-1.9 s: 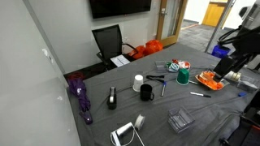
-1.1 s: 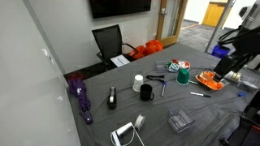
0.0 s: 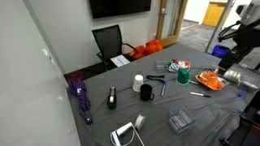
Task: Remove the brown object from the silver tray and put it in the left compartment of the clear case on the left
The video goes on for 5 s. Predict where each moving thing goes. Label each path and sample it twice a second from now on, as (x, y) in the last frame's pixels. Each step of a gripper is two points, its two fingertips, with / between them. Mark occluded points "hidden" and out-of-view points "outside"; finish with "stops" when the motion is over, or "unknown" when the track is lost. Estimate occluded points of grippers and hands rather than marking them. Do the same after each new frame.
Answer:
gripper: (233, 62)/(221, 72) (228, 54)/(223, 63) (228, 53)/(225, 60) (229, 54)/(225, 61) (227, 54)/(225, 60) (219, 54)/(218, 60) (213, 58)/(211, 63) (211, 61)/(209, 66) (213, 65)/(211, 70) (212, 65)/(210, 71) (208, 68)/(205, 73)

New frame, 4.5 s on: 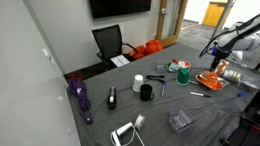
brown rectangular block: (208, 79) (208, 79) (208, 79) (209, 79) (209, 79) (209, 79) (209, 79) (209, 79) (212, 76) (216, 75) (219, 74)
gripper: (212, 65)/(211, 71) (208, 68)/(206, 73) (206, 71)/(203, 76) (207, 72)/(203, 77) (207, 72)/(204, 77) (206, 74)/(203, 78) (205, 74)/(203, 78) (205, 75)/(203, 78) (207, 71)/(205, 75) (208, 70)/(207, 74) (212, 71)/(211, 74)

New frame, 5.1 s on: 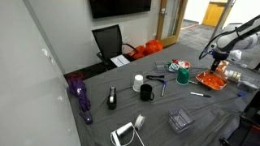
brown rectangular block: (220, 74) (212, 70) (204, 67) (196, 63) (186, 58) (178, 57) (171, 57) (167, 62) (163, 65) stops
crumpled orange glove: (212, 77) (206, 73) (199, 69) (193, 66) (188, 67) stops
gripper: (213, 71)/(211, 74) (212, 70)/(211, 73) (203, 65)/(201, 68) (194, 56)/(192, 57) (186, 53)/(184, 53) (176, 52)/(173, 52) (172, 54)/(168, 53) (168, 60)/(164, 58) (167, 61)/(162, 60) (171, 60)/(165, 59) (184, 60)/(177, 59)

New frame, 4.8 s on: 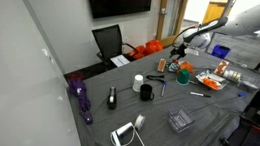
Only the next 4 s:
crumpled orange glove: (186, 68) (186, 68) (186, 68) (186, 68) (190, 68) (196, 67) (202, 67) (211, 73) (219, 78)
gripper: (177, 59)/(170, 58) (193, 59)/(186, 59) (193, 63)/(185, 62) (188, 66)/(180, 65) (186, 67)/(184, 67) (191, 66)/(190, 66) (202, 62)/(202, 62) (212, 68)/(212, 68) (217, 75)/(217, 75)

